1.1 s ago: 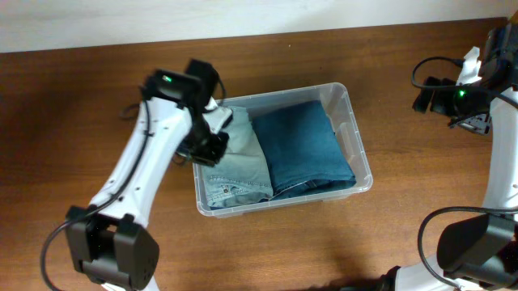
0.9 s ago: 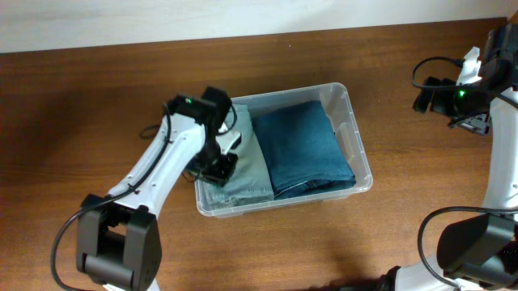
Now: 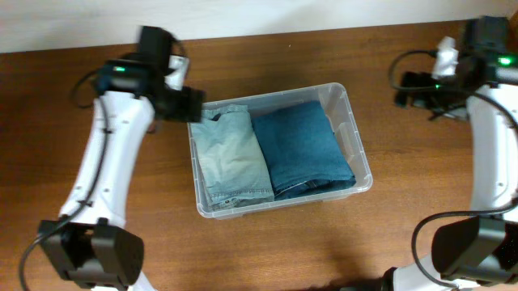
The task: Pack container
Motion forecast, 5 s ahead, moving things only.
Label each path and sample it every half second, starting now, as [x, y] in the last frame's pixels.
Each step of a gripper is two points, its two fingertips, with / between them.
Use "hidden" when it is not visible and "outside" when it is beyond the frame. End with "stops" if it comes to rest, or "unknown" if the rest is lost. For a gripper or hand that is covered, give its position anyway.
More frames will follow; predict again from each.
robot's left gripper: [149, 108]/[192, 108] [100, 112]/[142, 100] [93, 115]/[137, 105] [96, 164]/[144, 157] [115, 217]/[161, 210] [116, 218]/[161, 211] [116, 219]/[161, 211] [116, 219]/[161, 211] [116, 219]/[161, 211] [120, 220]/[167, 217] [117, 186]/[165, 185]
robot's right gripper: [394, 99]/[437, 107] [356, 79]/[398, 79] [368, 89]/[416, 90] [370, 168]/[418, 169] [368, 179]/[414, 181] [371, 178]/[419, 179] [372, 169]/[419, 169] [370, 175]/[416, 174] stops

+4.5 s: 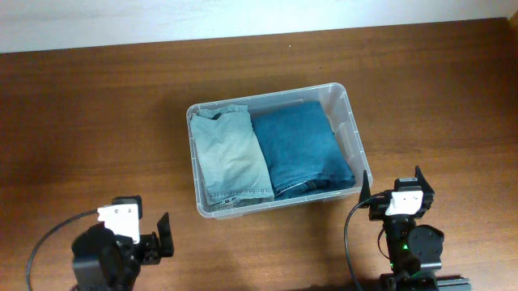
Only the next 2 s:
robot's left gripper: [120, 217]/[167, 215] [118, 186]/[165, 186] [123, 189]/[170, 190] stops

